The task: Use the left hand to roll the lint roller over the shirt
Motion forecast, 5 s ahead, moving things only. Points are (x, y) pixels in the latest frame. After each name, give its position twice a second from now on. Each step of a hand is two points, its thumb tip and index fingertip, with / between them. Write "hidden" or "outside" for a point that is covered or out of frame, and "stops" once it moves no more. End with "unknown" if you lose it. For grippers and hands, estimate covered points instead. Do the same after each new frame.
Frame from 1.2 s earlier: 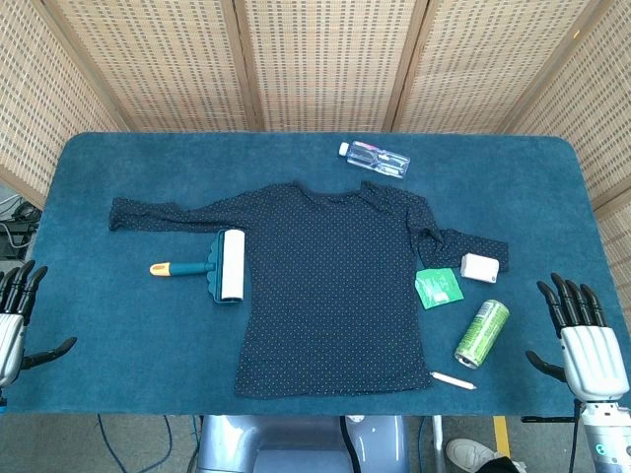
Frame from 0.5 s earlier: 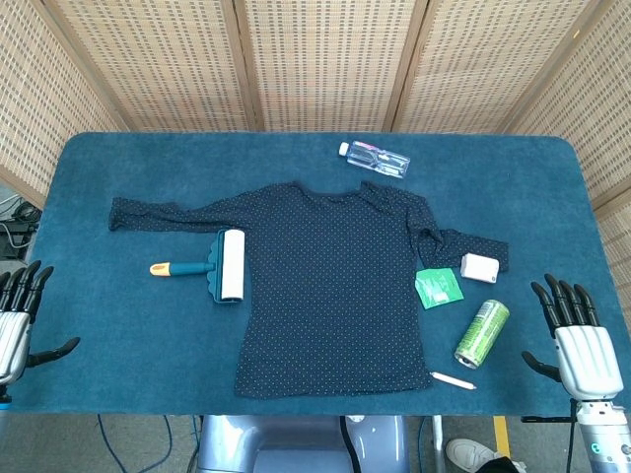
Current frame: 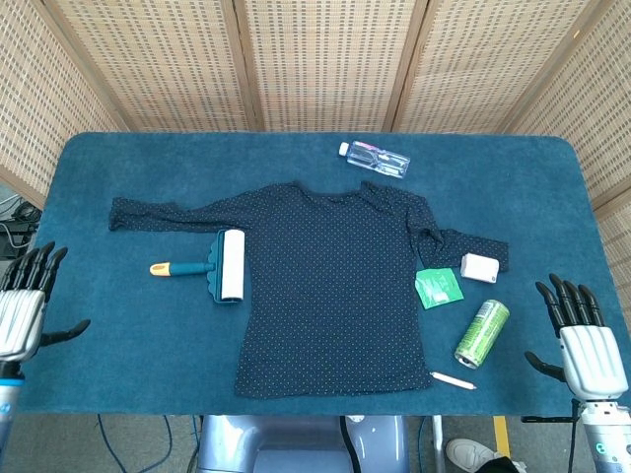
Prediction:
teal lint roller with white roll: (211, 267) (211, 267) (211, 267) (211, 267) (211, 267) (211, 267) (211, 267) (217, 265) (232, 260) (248, 260) (257, 267)
left robot hand: (90, 321)/(67, 248) (117, 282)/(112, 236) (139, 272)/(136, 245) (159, 272)/(156, 250) (174, 274)/(172, 253) (181, 275)/(180, 256) (185, 277)/(184, 259) (192, 275)/(190, 259) (204, 269)/(204, 253) (219, 268)/(219, 252) (232, 273)/(234, 258)
right robot hand: (525, 353)/(536, 283) (527, 351)/(538, 281) (526, 350)/(538, 280) (528, 349)/(541, 279) (530, 347)/(545, 277) (532, 346)/(548, 275) (532, 345)/(548, 275) (532, 345)/(550, 275) (536, 344)/(556, 274) (541, 343)/(563, 273) (541, 342)/(562, 273)

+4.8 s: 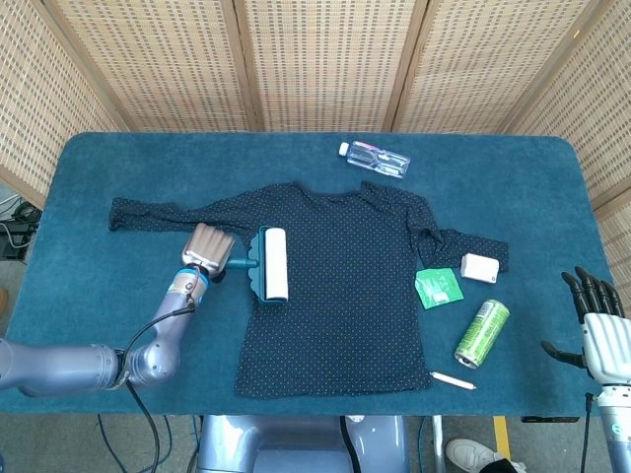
teal lint roller with white roll: (253, 264) (264, 273) (292, 277) (288, 278) (253, 269) (255, 268) (287, 278) (282, 279) (238, 270) (219, 267) (216, 267)
left robot hand: (225, 271)/(227, 255) (245, 278)/(248, 264) (278, 281)/(281, 267) (273, 284)/(278, 269) (237, 276)/(240, 261) (238, 275)/(241, 260) (272, 285)/(276, 270) (264, 287)/(267, 271) (214, 279)/(218, 260) (189, 279)/(201, 235) (189, 278)/(198, 219)
right robot hand: (541, 342)/(562, 273) (540, 342)/(561, 273) (539, 344)/(558, 274) (538, 344)/(557, 274) (535, 346)/(552, 276) (534, 346)/(551, 277) (538, 345)/(557, 276) (537, 346)/(556, 277) (530, 350)/(545, 279) stops

